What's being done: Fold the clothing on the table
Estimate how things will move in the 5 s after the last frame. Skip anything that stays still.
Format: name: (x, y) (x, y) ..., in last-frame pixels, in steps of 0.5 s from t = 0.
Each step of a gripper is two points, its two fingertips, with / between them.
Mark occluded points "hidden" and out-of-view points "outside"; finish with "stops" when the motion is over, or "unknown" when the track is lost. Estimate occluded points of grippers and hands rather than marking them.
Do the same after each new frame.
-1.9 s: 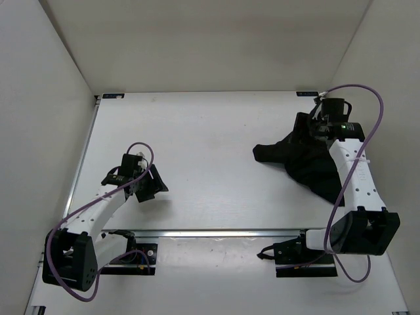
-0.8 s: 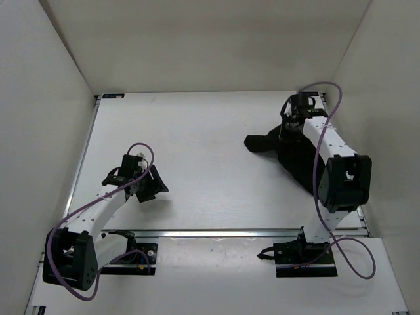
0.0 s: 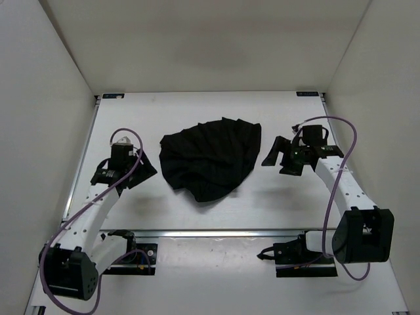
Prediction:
black pleated skirt: (210, 156) (210, 157) (209, 158) (213, 151) (215, 129) (208, 106) (213, 124) (207, 154) (208, 152) (212, 145) (225, 171)
left gripper: (157, 172)/(144, 180) (177, 180)/(170, 189) (185, 182)/(180, 189) (171, 147)/(169, 151) (160, 96)/(158, 101) (154, 85)/(152, 89) (162, 145)/(159, 150) (166, 184)/(160, 188) (172, 184)/(166, 189) (168, 171)/(165, 176) (171, 161)/(167, 165)
right gripper: (262, 165)/(280, 173) (249, 159)/(258, 163) (238, 163)/(246, 165) (248, 138)/(253, 142) (250, 94)/(255, 98) (248, 74)/(253, 80) (254, 140)/(260, 145) (247, 186)/(257, 192) (246, 185)/(251, 189) (254, 171)/(259, 175) (265, 171)/(270, 175)

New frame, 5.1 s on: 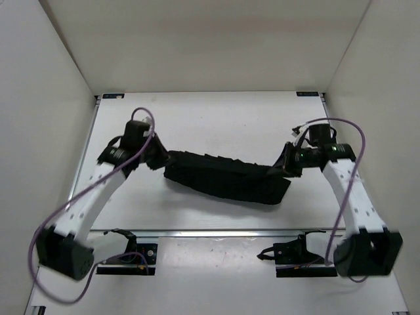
black pleated skirt: (228, 179) (220, 173) (221, 171) (225, 167) (227, 155) (219, 158) (214, 161) (209, 164) (207, 165) (204, 165) (203, 164)
left gripper: (171, 158)/(168, 163) (181, 152)/(169, 158) (173, 162)/(166, 173) (180, 172)/(177, 177) (198, 169)/(195, 173) (196, 168)/(192, 173) (189, 169)/(183, 176) (181, 173)/(176, 180) stops
right gripper: (267, 172)/(272, 175) (269, 160)/(285, 171) (274, 182)/(282, 198) (276, 177)/(280, 183) (250, 136)/(256, 140) (204, 151)/(212, 154) (200, 149)/(211, 151) (200, 156)/(210, 157) (196, 167)/(204, 167) (188, 167)/(196, 168) (183, 164)/(191, 165)

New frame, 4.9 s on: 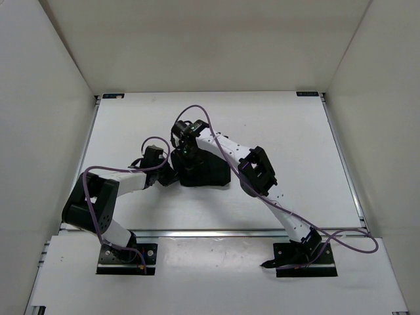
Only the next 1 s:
left gripper: (180, 175)/(178, 179) (177, 173)/(173, 182) (170, 177)/(162, 186)
right gripper: (182, 167)/(190, 169) (186, 154)/(193, 155) (223, 156)/(238, 174)

